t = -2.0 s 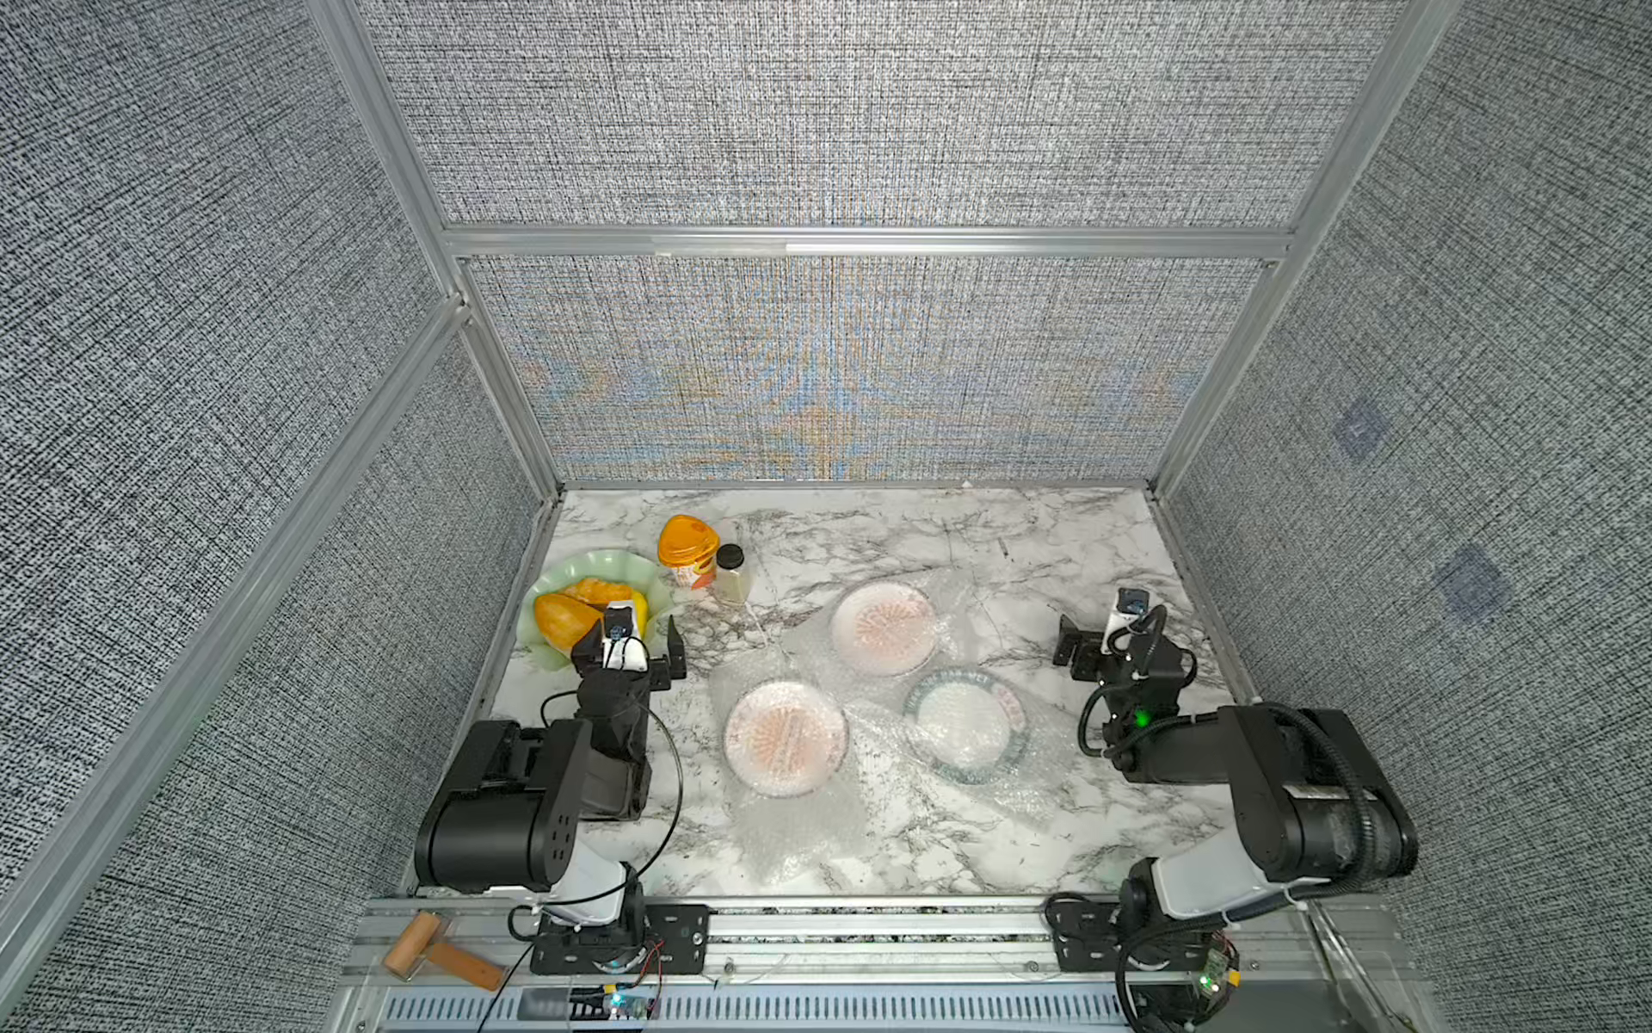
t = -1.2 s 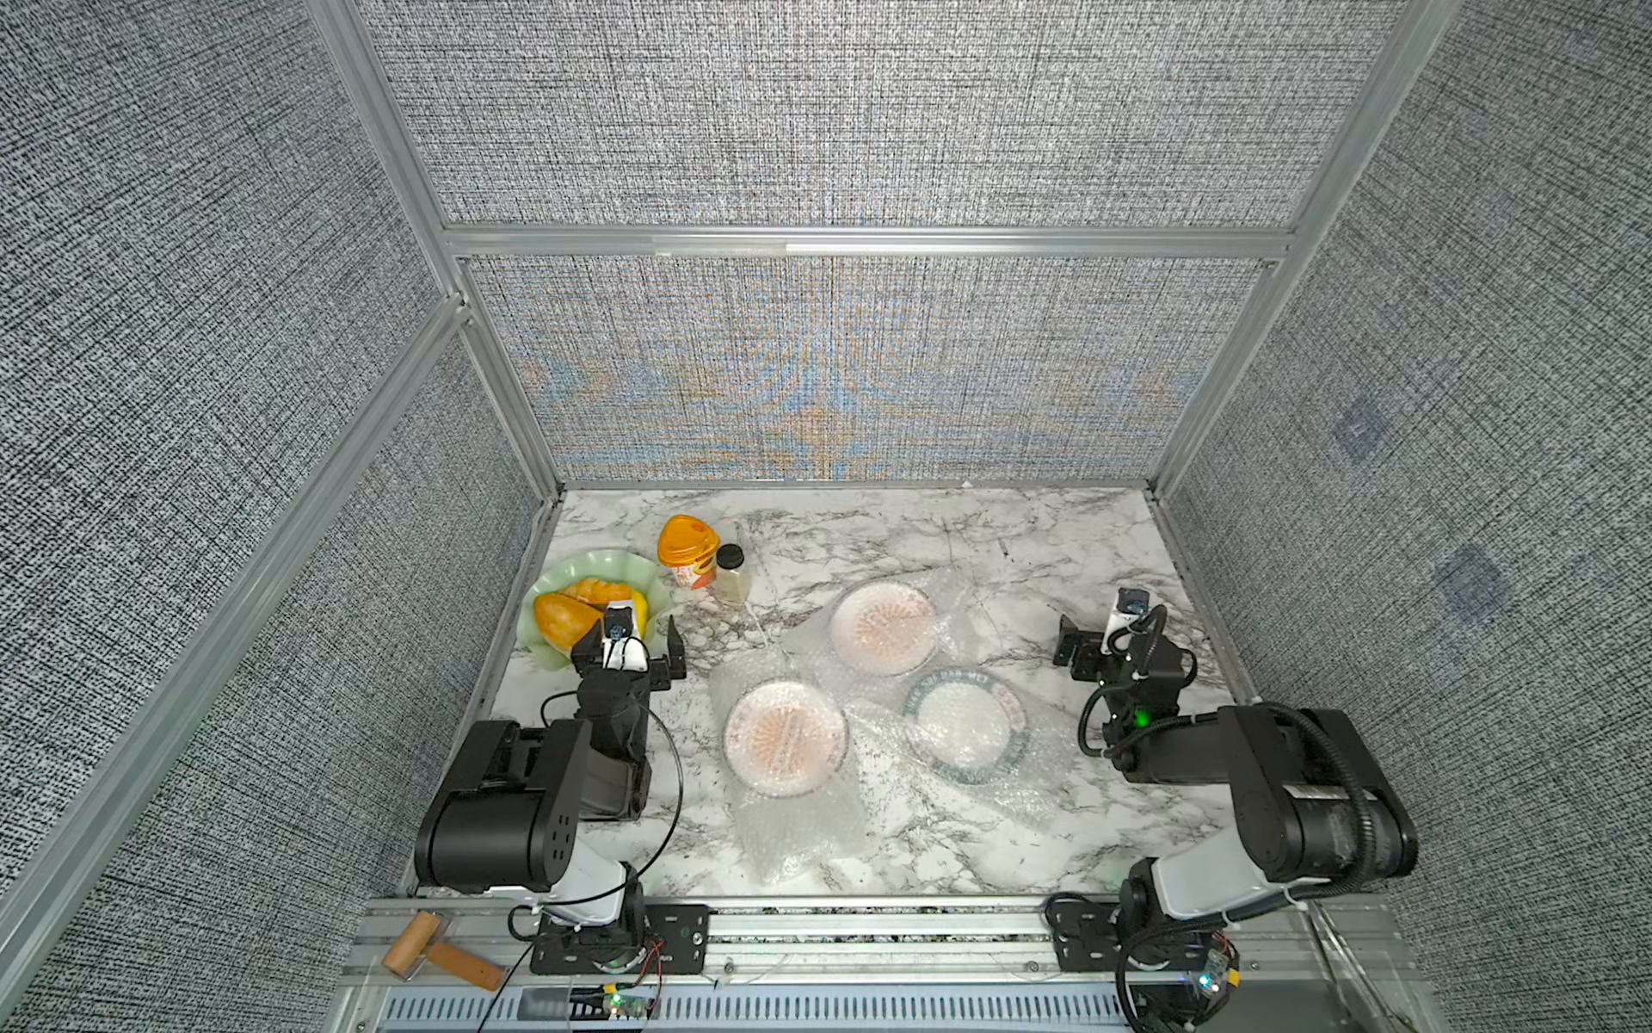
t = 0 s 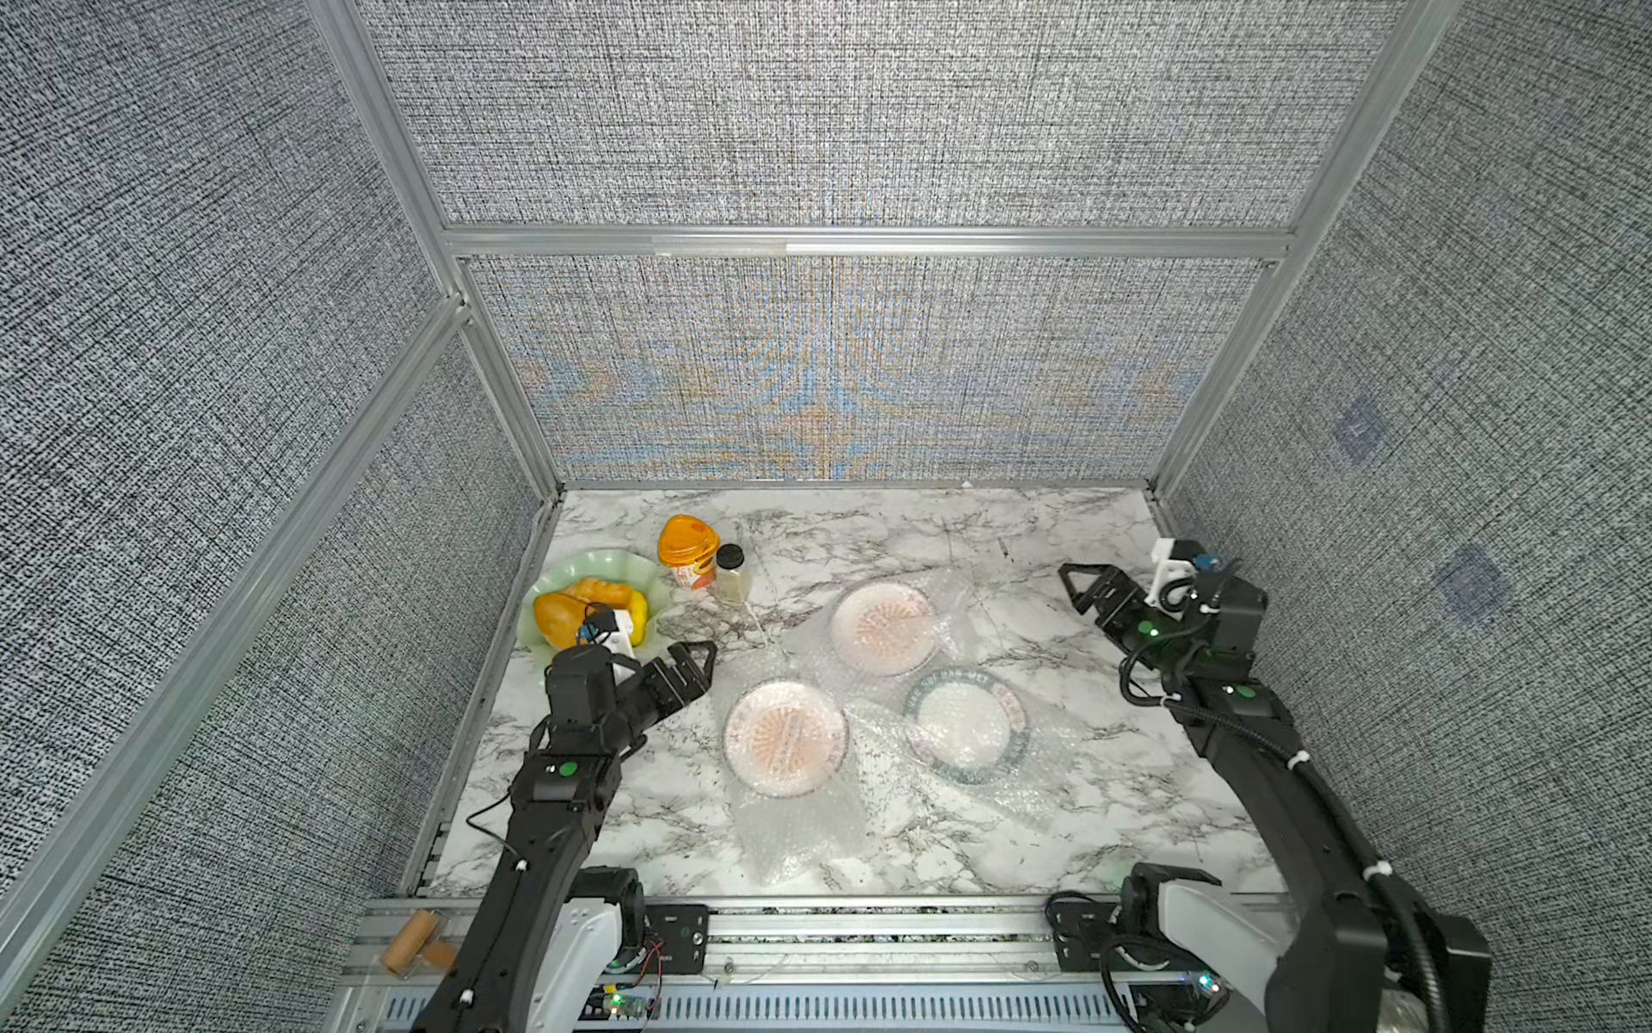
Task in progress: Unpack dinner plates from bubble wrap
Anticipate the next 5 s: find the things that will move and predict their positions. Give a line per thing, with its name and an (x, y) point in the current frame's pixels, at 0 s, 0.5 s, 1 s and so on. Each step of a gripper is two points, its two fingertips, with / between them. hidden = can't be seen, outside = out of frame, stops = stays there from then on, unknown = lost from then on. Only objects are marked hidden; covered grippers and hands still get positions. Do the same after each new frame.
left gripper: (715, 646)/(684, 643) (741, 706)/(710, 690) (755, 737)/(729, 716) (751, 750)/(735, 733) (749, 754)/(741, 744) (747, 739)/(738, 732) (745, 708)/(731, 697) (789, 743)/(776, 729) (795, 756)/(787, 746) stops
right gripper: (1058, 571)/(1094, 566) (899, 715)/(925, 695) (814, 753)/(830, 729) (789, 747)/(792, 726) (796, 752)/(793, 737) (798, 752)/(795, 739) (799, 750)/(797, 740) (805, 746)/(803, 735) (806, 742)/(804, 732) (810, 737)/(807, 726) (821, 730)/(819, 719)

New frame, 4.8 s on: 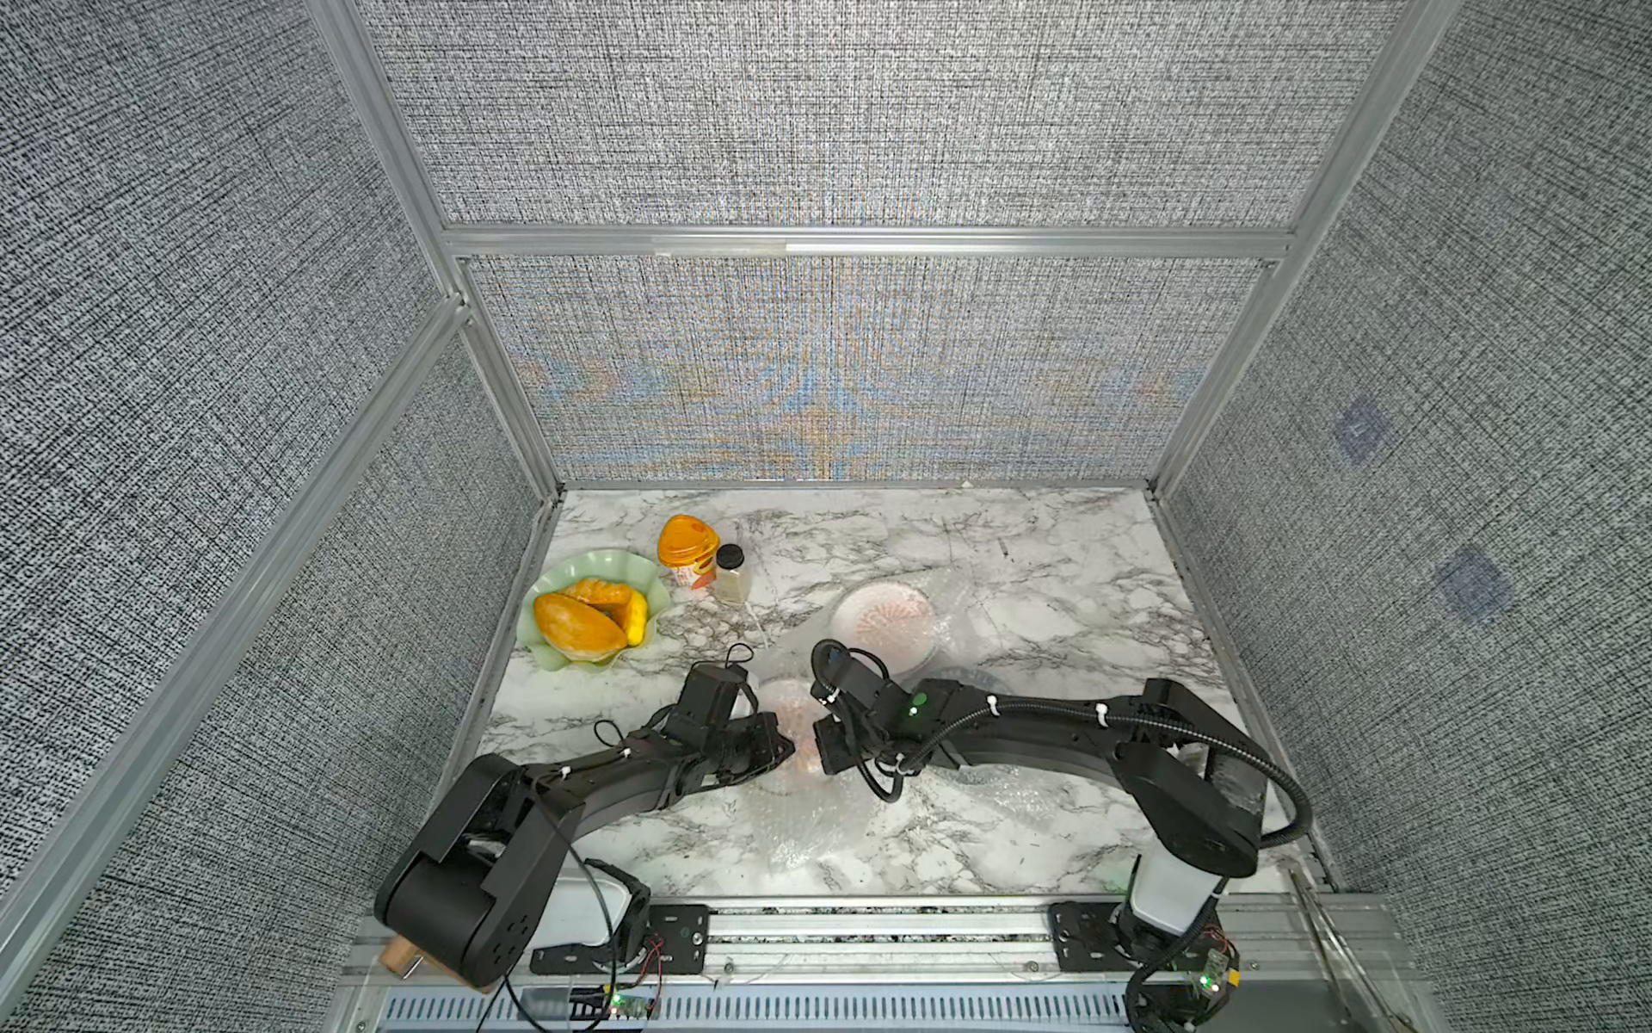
white plate with orange sunburst: (792, 733) (795, 731) (795, 731) (797, 731) (812, 737) (829, 744) stops
clear bubble wrap sheet: (805, 759) (808, 759) (812, 761) (815, 762) (834, 770) (854, 779) (865, 782) stops
left gripper: (795, 749)/(790, 744) (790, 751)/(785, 746) (788, 754)/(782, 746) (785, 756)/(780, 749) (794, 747)/(786, 735) (804, 735)/(794, 719) (822, 748)/(813, 730) (838, 762)/(831, 745) (842, 759)/(834, 744) (852, 723)/(840, 703) (865, 713)/(857, 692)
right gripper: (816, 733)/(813, 723) (829, 724)/(827, 714) (854, 721)/(851, 711) (879, 729)/(881, 717) (878, 727)/(883, 712) (872, 722)/(881, 705) (870, 717)/(882, 699) (880, 705)/(892, 686) (906, 687)/(916, 669) (882, 704)/(901, 684) (891, 736)/(903, 715)

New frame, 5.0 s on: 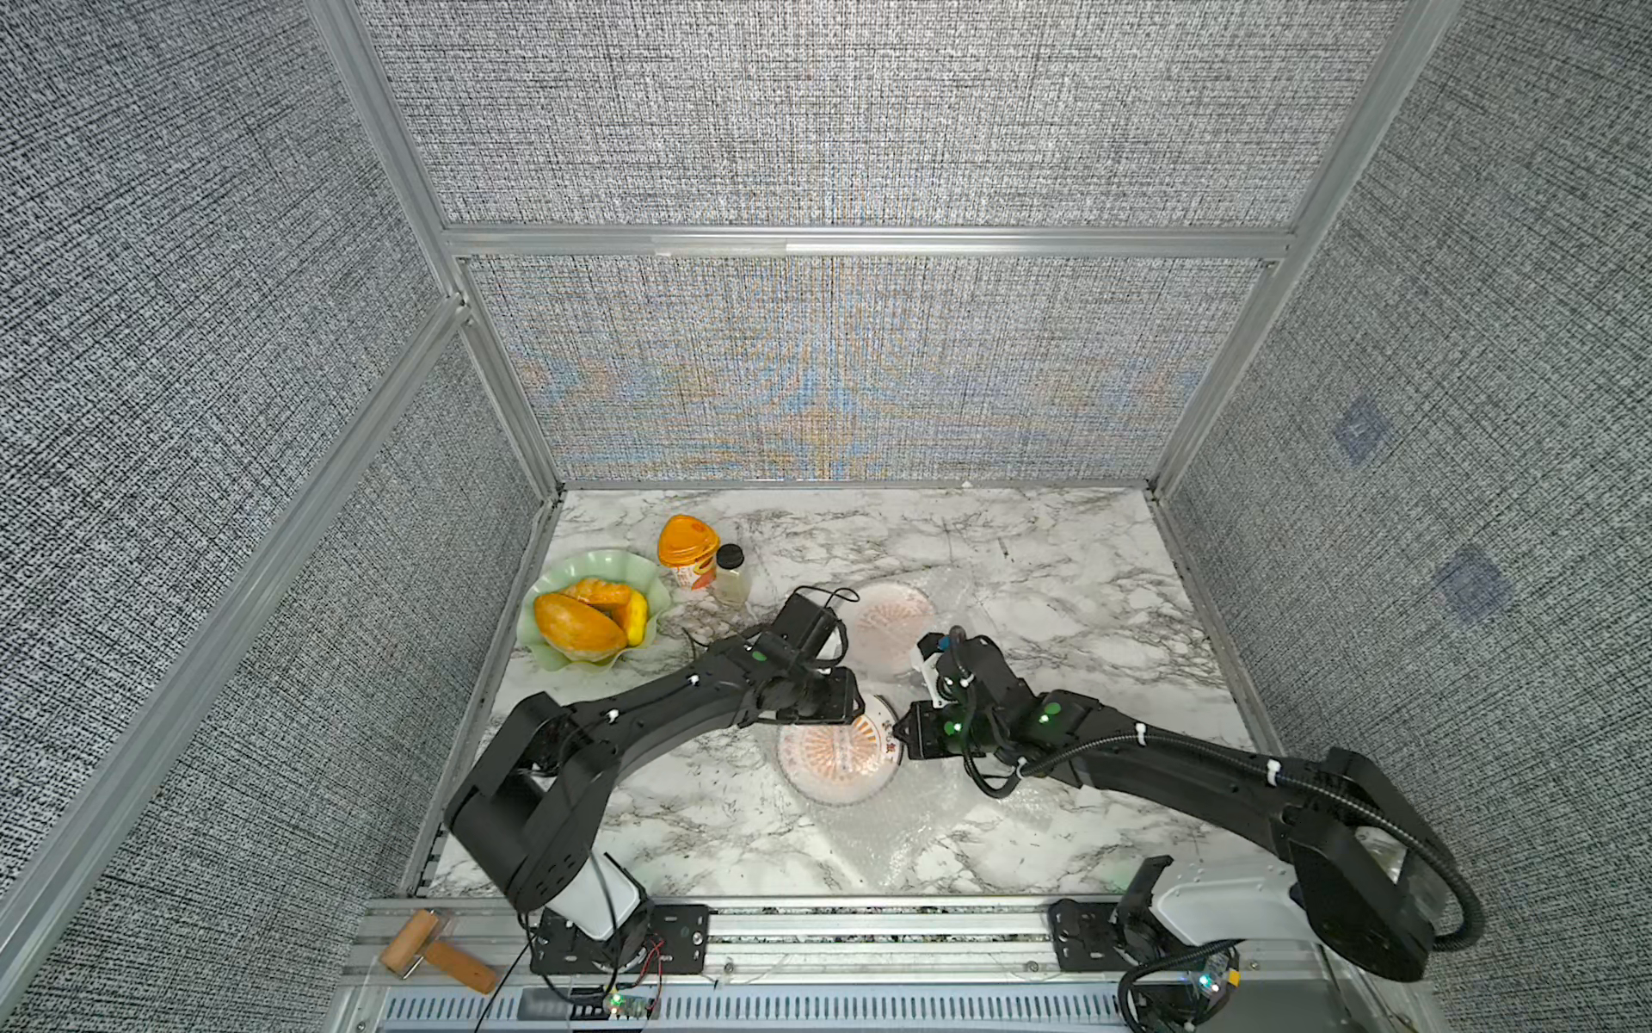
clear bubble wrap sheet: (870, 780) (870, 780) (870, 780) (869, 780) (862, 779) (848, 777) (833, 775) (820, 777) stops
left gripper: (865, 713)/(857, 692) (863, 737)/(862, 711) (855, 755)/(855, 727) (836, 738)/(828, 712) (812, 693)/(797, 668) (782, 664)/(769, 640) (752, 635)/(739, 612) (726, 615)/(712, 592) (732, 609)/(711, 589) (742, 621)/(717, 602) (744, 660)/(719, 639)
right gripper: (891, 736)/(903, 715) (905, 723)/(913, 701) (903, 710)/(914, 688) (882, 735)/(900, 713) (853, 781)/(870, 755) (803, 770)/(820, 744) (742, 776)/(757, 748) (660, 824)/(674, 790) (670, 795)/(693, 759) (672, 827)/(689, 791) (685, 854)/(693, 816)

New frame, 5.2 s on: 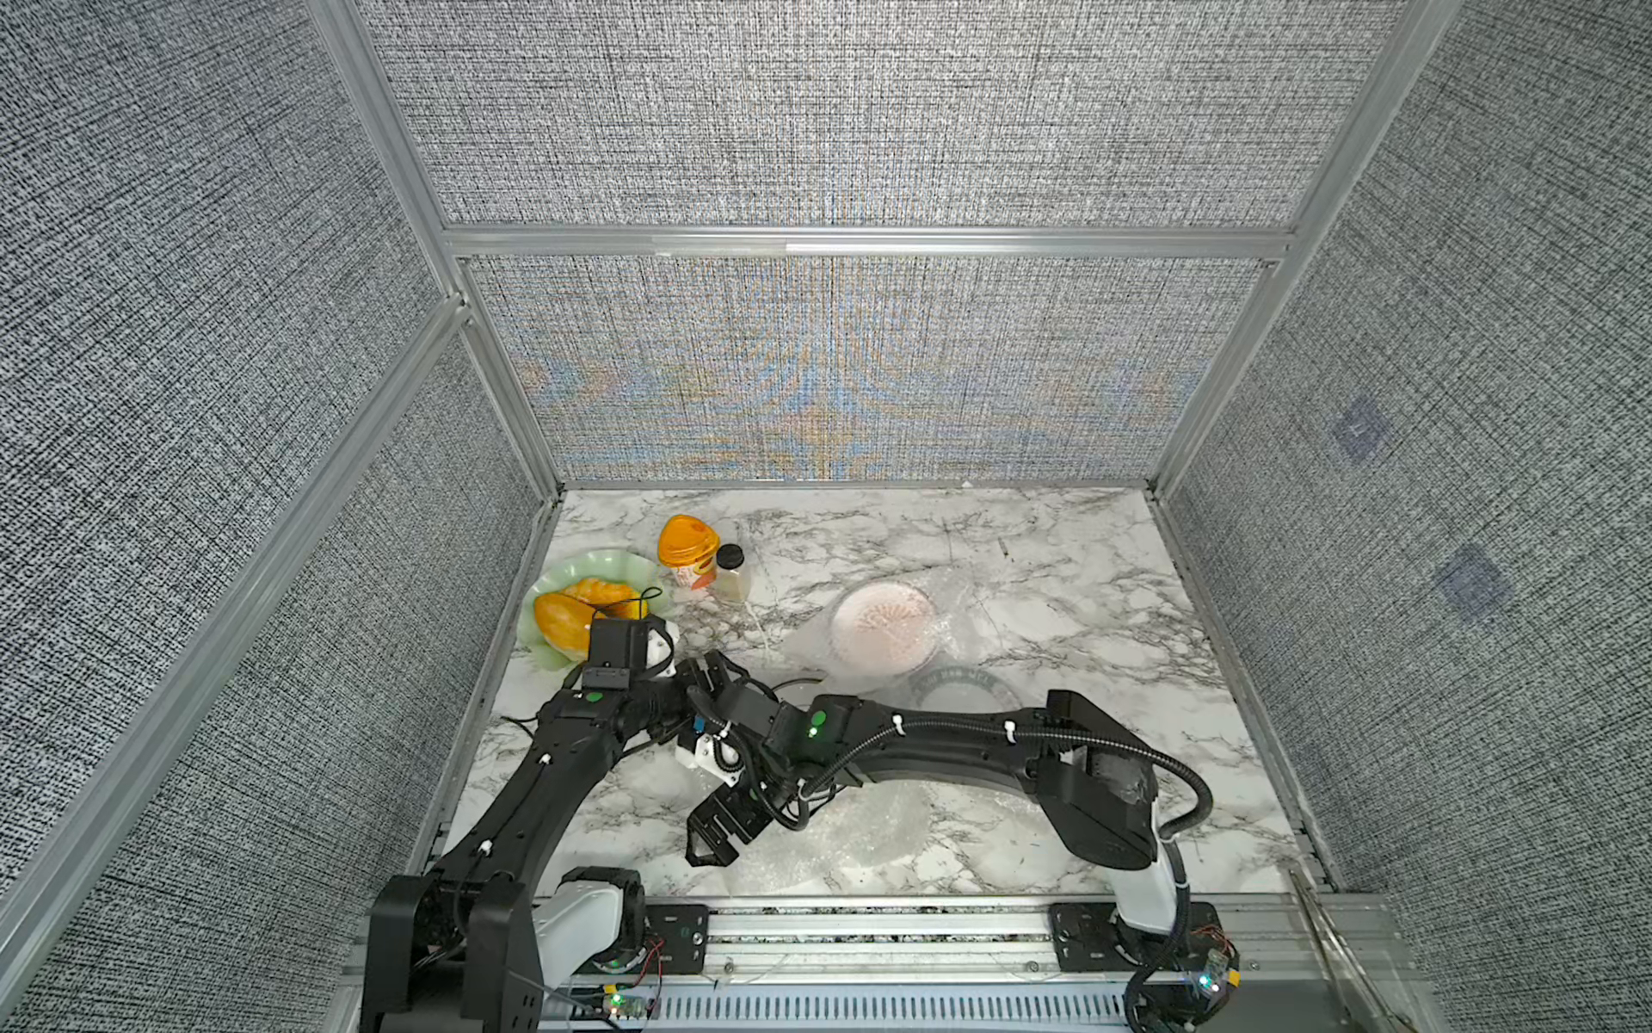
white plate with orange sunburst: (808, 739) (808, 739) (808, 739) (806, 740) (805, 739) (804, 736) (803, 733) (781, 728) stops
clear bubble wrap sheet: (816, 775) (823, 775) (826, 777) (800, 788) (786, 792) (780, 790) (774, 788) (763, 782) stops
left gripper: (743, 674)/(718, 653) (723, 723)/(697, 697) (743, 713)/(715, 682) (732, 672)/(706, 645) (737, 669)/(711, 641) (752, 691)/(726, 660) (767, 713)/(741, 679) (748, 696)/(719, 668) (756, 699)/(727, 671) stops
right gripper: (687, 860)/(694, 821) (692, 803)/(705, 770) (728, 767)/(741, 736) (761, 750)/(774, 721) (787, 734)/(799, 706) (808, 718)/(819, 692) (829, 702)/(839, 677) (805, 691)/(820, 666) (792, 746)/(810, 717) (813, 797)/(833, 767) (834, 788)/(852, 760)

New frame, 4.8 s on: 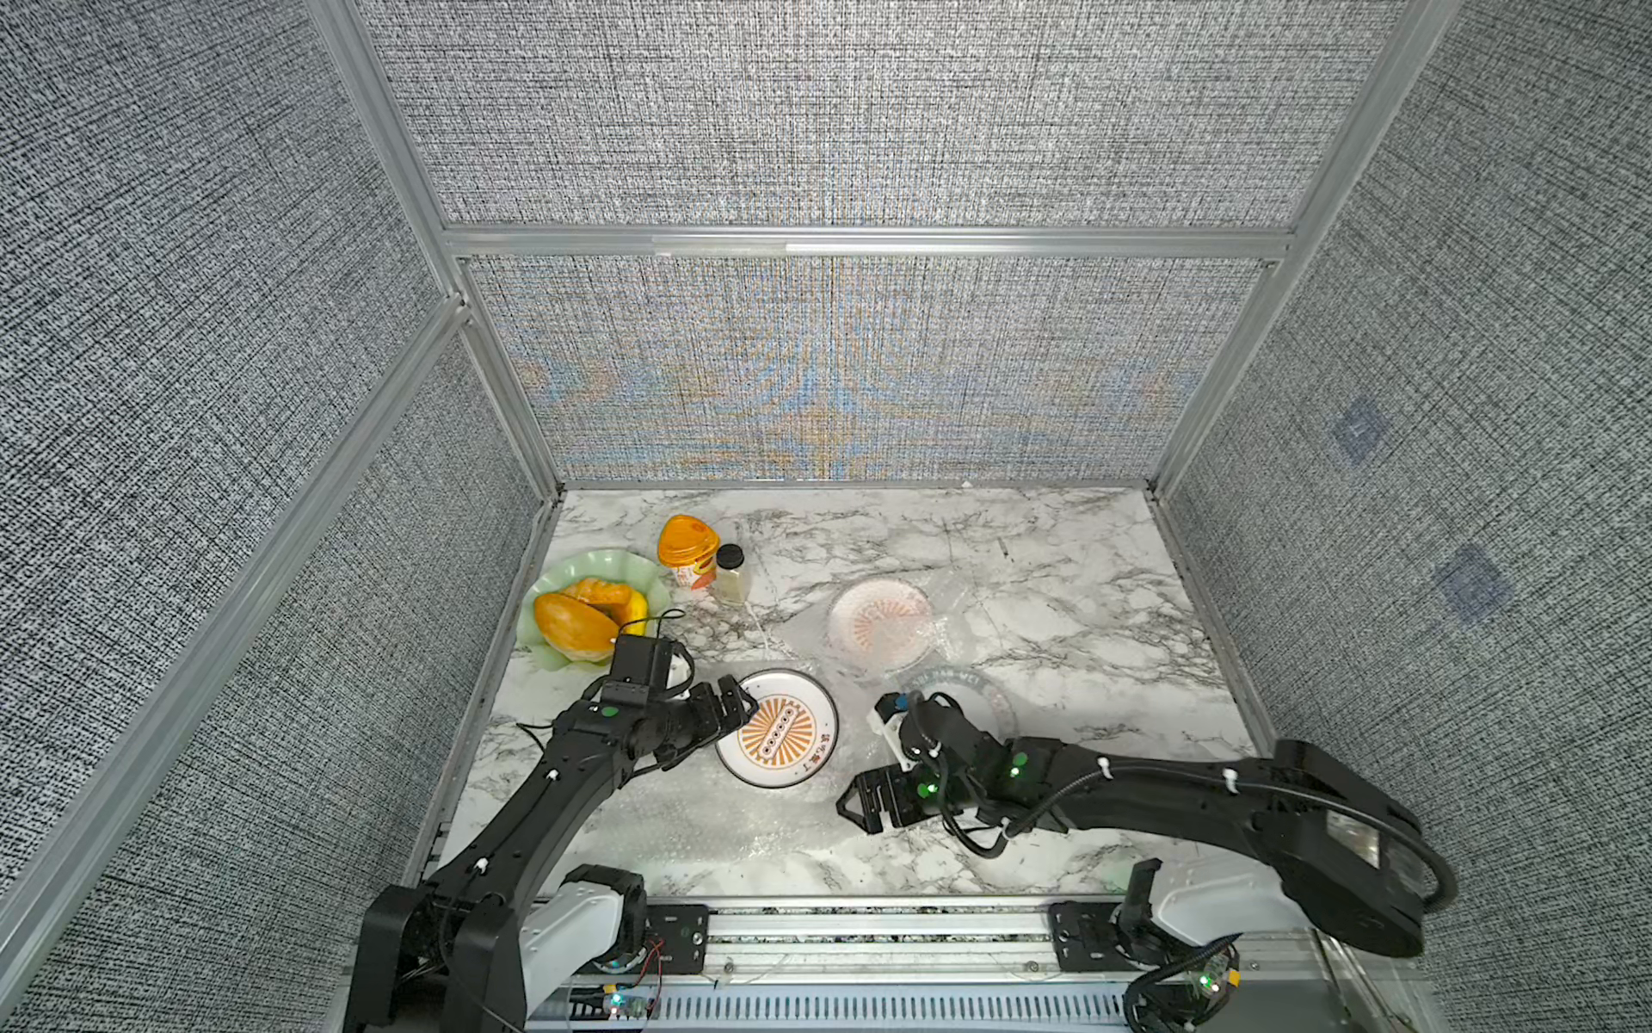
white plate with orange sunburst: (777, 728) (777, 728) (776, 728) (772, 729) (765, 732) (769, 699) (864, 606) (1019, 549) (1058, 551) stops
left gripper: (759, 705)/(733, 677) (762, 701)/(733, 672) (766, 697)/(734, 671) (772, 697)/(738, 679) (772, 695)/(738, 677) (770, 683)/(738, 667) (769, 664)/(742, 654) (809, 664)/(781, 653) (831, 676)/(805, 665) stops
right gripper: (836, 808)/(857, 780) (831, 757)/(844, 731) (825, 716)/(833, 694) (819, 717)/(827, 703) (813, 713)/(818, 703) (817, 678)/(822, 670) (917, 600)/(922, 592) (1064, 563)/(1069, 555) (1097, 571)/(1102, 563) (1091, 578)/(1098, 568) (1101, 597)/(1089, 568)

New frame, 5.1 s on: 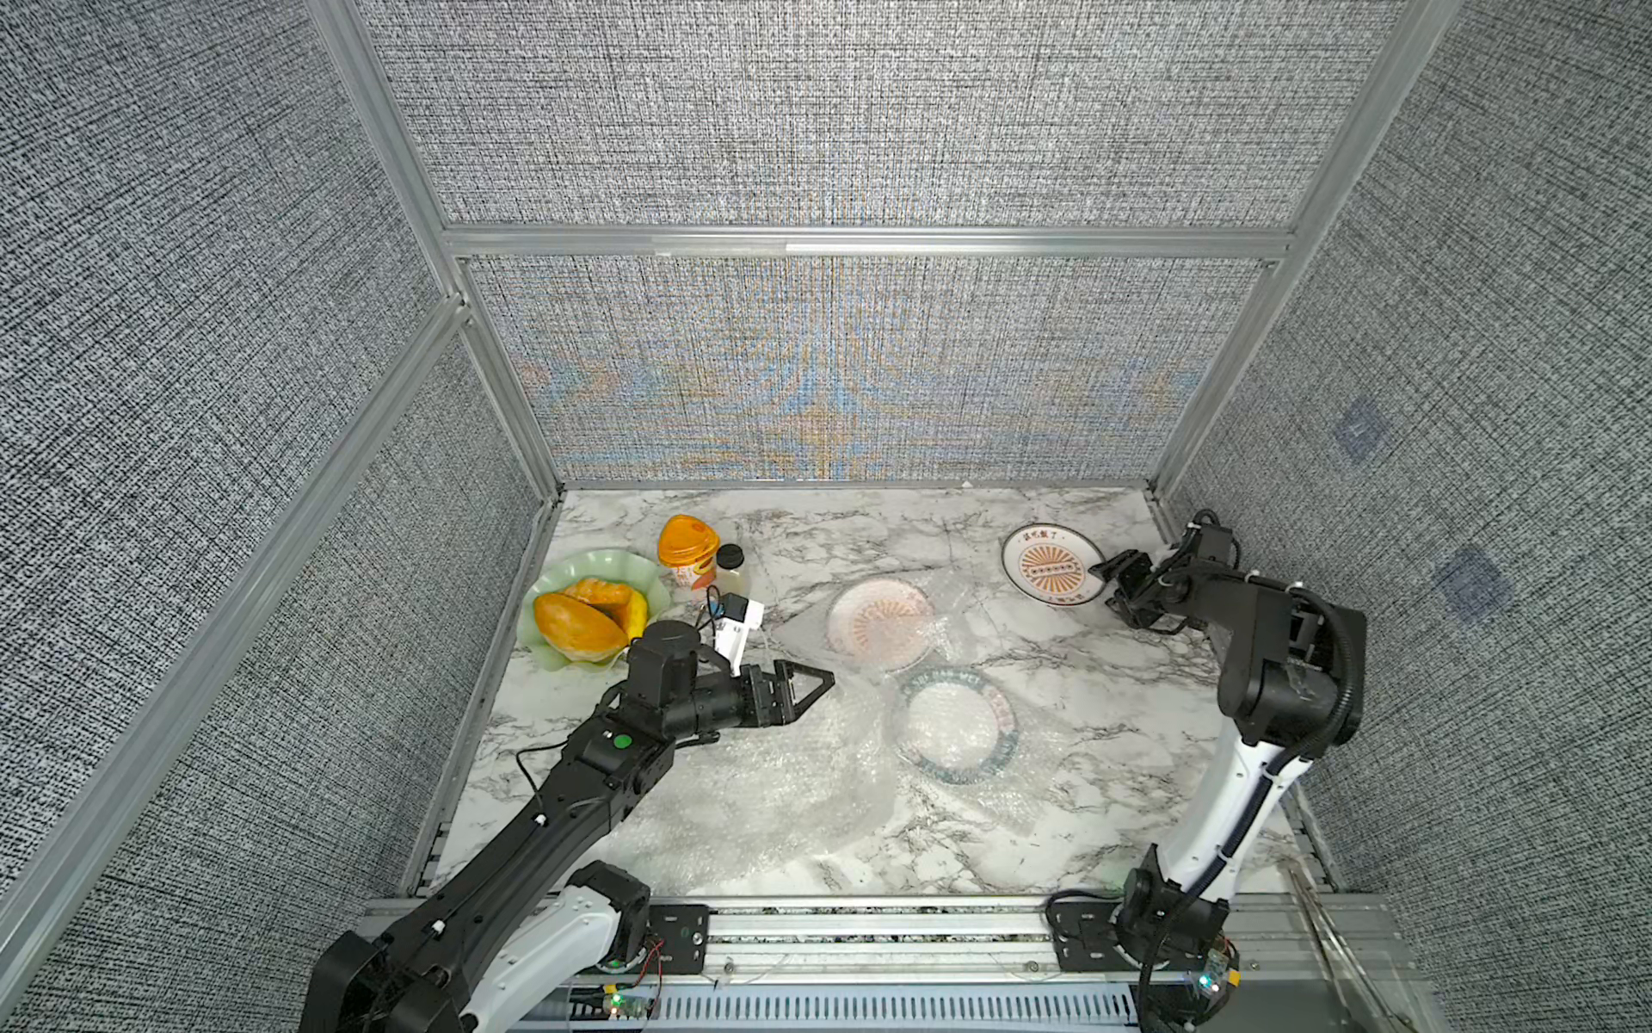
bubble-wrapped pinkish plate: (883, 628) (883, 628) (883, 628) (880, 625) (887, 603) (934, 544) (870, 627) (812, 685) (802, 701) stops
left gripper: (834, 677)/(808, 666) (845, 684)/(819, 666) (855, 692)/(828, 669) (860, 695)/(831, 671) (850, 697)/(824, 674) (840, 680)/(816, 657) (794, 652)/(771, 634) (777, 665)/(752, 648) (779, 682)/(753, 663) (780, 695)/(754, 675) (773, 714)/(754, 691)
right gripper: (1105, 602)/(1087, 568) (1020, 574)/(1037, 550) (947, 591)/(974, 567) (914, 612)/(926, 598) (931, 598)/(936, 589) (983, 546)/(988, 538) (916, 613)/(921, 603) (848, 652)/(856, 638) (829, 647)/(838, 623) (832, 649)/(829, 617) (793, 715)/(783, 683)

